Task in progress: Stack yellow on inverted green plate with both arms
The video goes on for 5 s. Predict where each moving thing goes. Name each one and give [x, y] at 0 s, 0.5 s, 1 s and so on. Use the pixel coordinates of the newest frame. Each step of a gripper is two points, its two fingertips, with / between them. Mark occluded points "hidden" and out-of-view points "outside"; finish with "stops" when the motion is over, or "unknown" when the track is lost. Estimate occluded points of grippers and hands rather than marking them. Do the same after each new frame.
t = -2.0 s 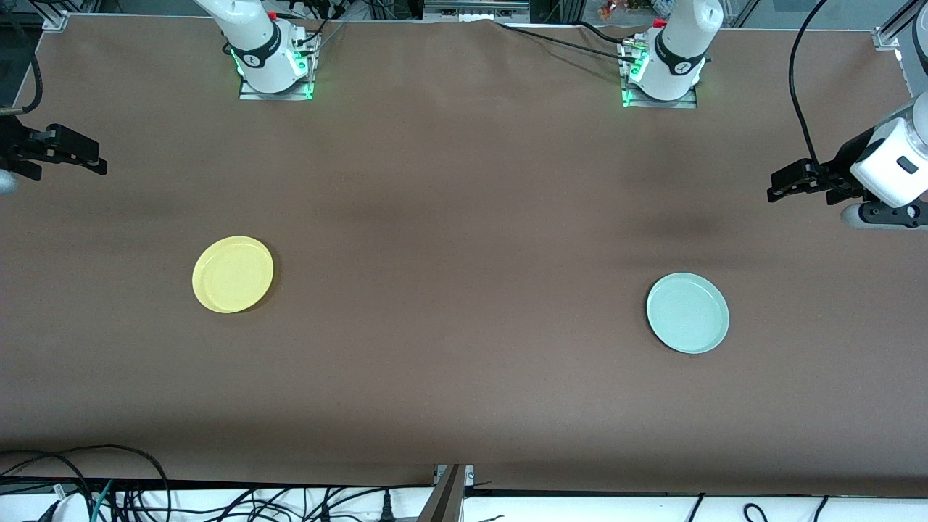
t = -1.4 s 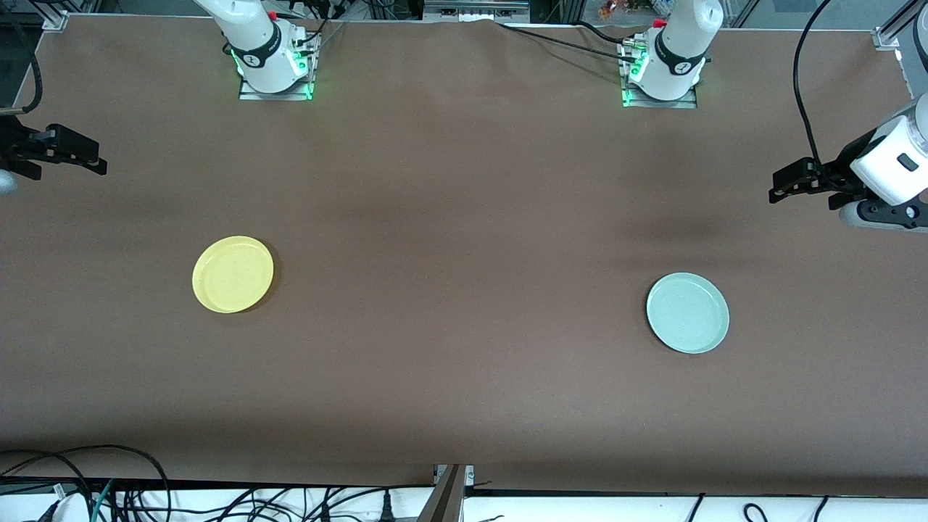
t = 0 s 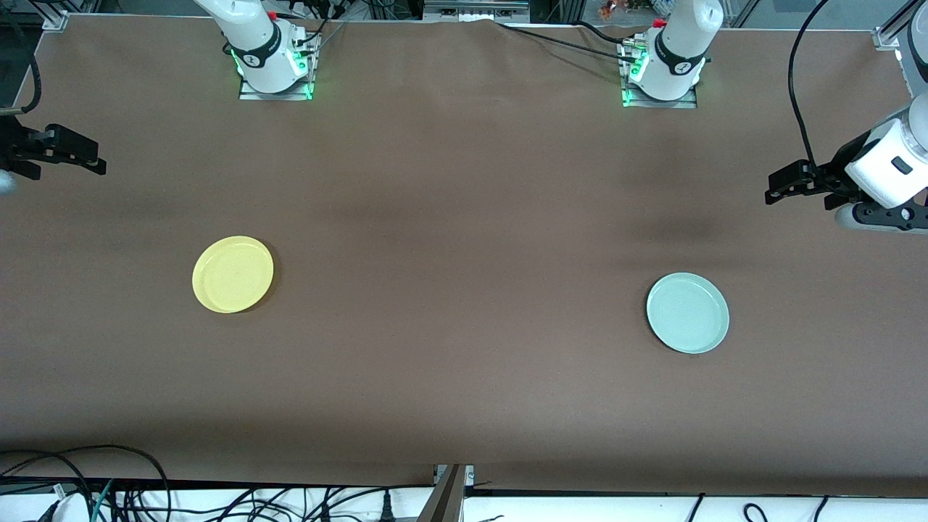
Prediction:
robot's left gripper: [768, 199]/[823, 203] [765, 201]/[819, 203] [763, 202]/[817, 203] [763, 202]/[817, 203] [762, 205]/[815, 205] [763, 207]/[816, 208] [757, 212]/[810, 213] [758, 213]/[811, 213] [756, 215]/[809, 215] [740, 233]/[790, 232] [718, 279]/[763, 278]
robot's right gripper: [40, 174]/[101, 169] [41, 174]/[101, 169] [40, 174]/[100, 169] [36, 175]/[95, 171] [38, 177]/[97, 173] [38, 177]/[97, 173] [45, 183]/[103, 180] [54, 195]/[108, 194] [70, 240]/[117, 239] [107, 266]/[149, 264] [151, 269]/[187, 269]

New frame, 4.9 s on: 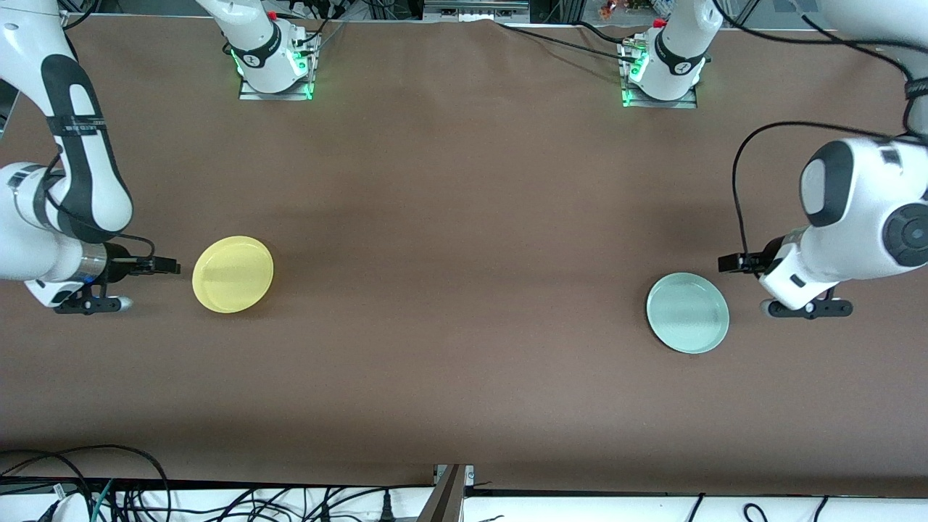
yellow plate: [233, 274] [233, 274] [233, 274] [233, 273] [233, 268] [234, 265] [232, 268] [219, 272] [203, 270] [175, 257] [145, 237]
pale green plate: [687, 312] [687, 312] [687, 309] [685, 307] [679, 304] [647, 298] [597, 281] [547, 256] [498, 238] [479, 248] [478, 256]
robot's left gripper: [723, 269]/[770, 268] [714, 299]/[756, 296] [704, 299]/[738, 296] [715, 300]/[720, 299] [720, 306]/[722, 306] [694, 301]/[696, 301] [633, 266]/[635, 266] [575, 233]/[576, 233] [517, 213]/[518, 212] [488, 225]/[489, 224] [488, 232]/[488, 231]
robot's right gripper: [139, 271]/[177, 270] [167, 271]/[201, 270] [180, 268]/[212, 267] [190, 268]/[207, 267] [198, 266]/[199, 266] [198, 266]/[199, 265] [193, 269]/[194, 269] [180, 275]/[180, 275] [163, 276]/[163, 276] [135, 265]/[136, 265] [103, 247]/[103, 247]

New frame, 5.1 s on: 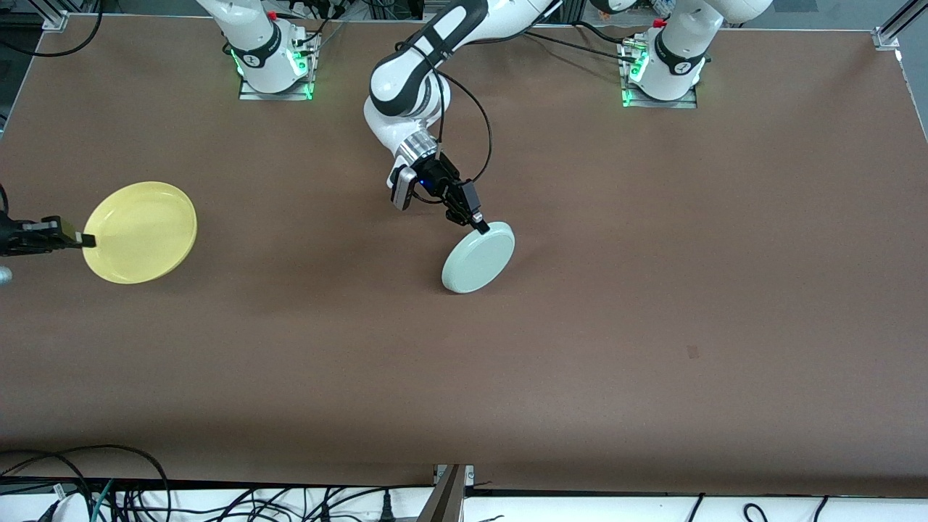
pale green plate: [478, 257] [465, 244] [460, 236] [455, 227] [444, 222] [431, 218] [417, 214] [393, 206] [390, 219] [407, 231] [427, 242]
robot's left gripper: [488, 233]/[488, 232] [473, 222]/[474, 220] [468, 216]/[473, 209] [461, 203]/[472, 192] [436, 197]/[458, 188] [422, 195]/[450, 190] [396, 193]/[429, 193] [369, 185]/[404, 190] [371, 190]/[405, 202] [412, 197]/[442, 214] [441, 172]/[467, 192]

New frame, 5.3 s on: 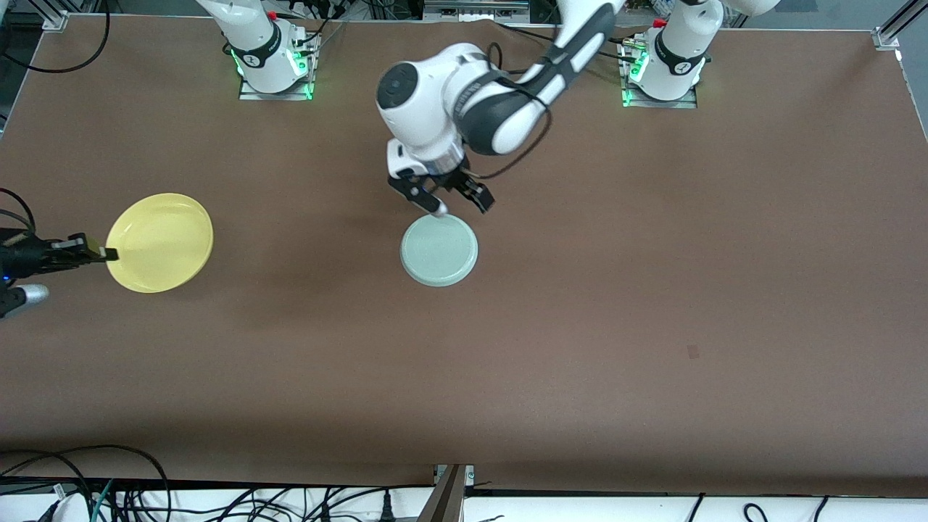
yellow plate: [160, 242] [240, 252] [314, 255] [384, 255] [420, 253] [435, 246] stops
robot's left gripper: [452, 187]/[483, 207] [530, 221]/[578, 235] [634, 183]/[696, 189] [726, 152]/[791, 151] [797, 171]/[852, 175] [817, 169]/[872, 172] [809, 168]/[864, 172] [806, 168]/[861, 172] [800, 167]/[859, 173] stops
robot's right gripper: [114, 255]/[115, 255] [201, 271]/[201, 271] [281, 276]/[282, 275] [344, 264]/[345, 264] [386, 259]/[387, 259] [396, 248]/[397, 247] stops

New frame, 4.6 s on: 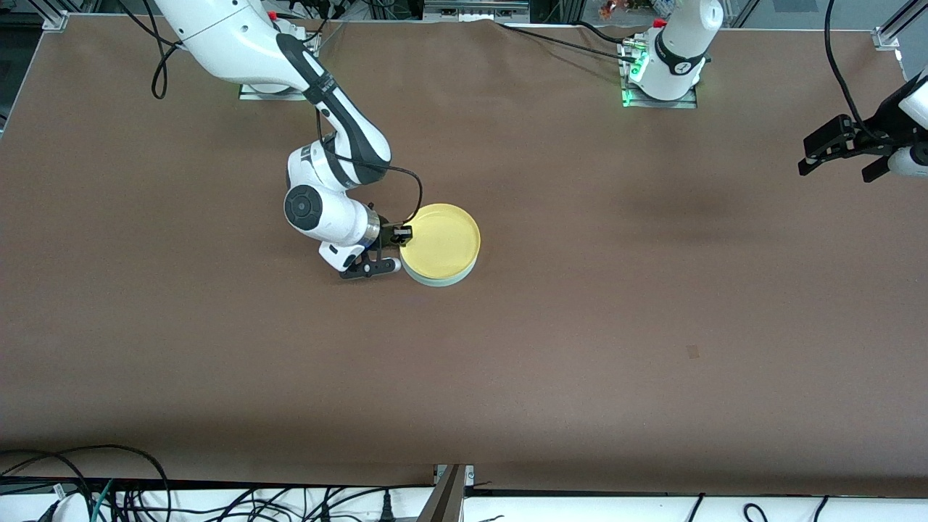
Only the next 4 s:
robot's right gripper: [402, 244]/[402, 244] [401, 244]/[403, 244] [382, 254]/[409, 249] [304, 265]/[346, 259] [224, 264]/[270, 262] [116, 239]/[170, 237] [81, 193]/[140, 192] [58, 158]/[122, 157] [67, 146]/[129, 145]

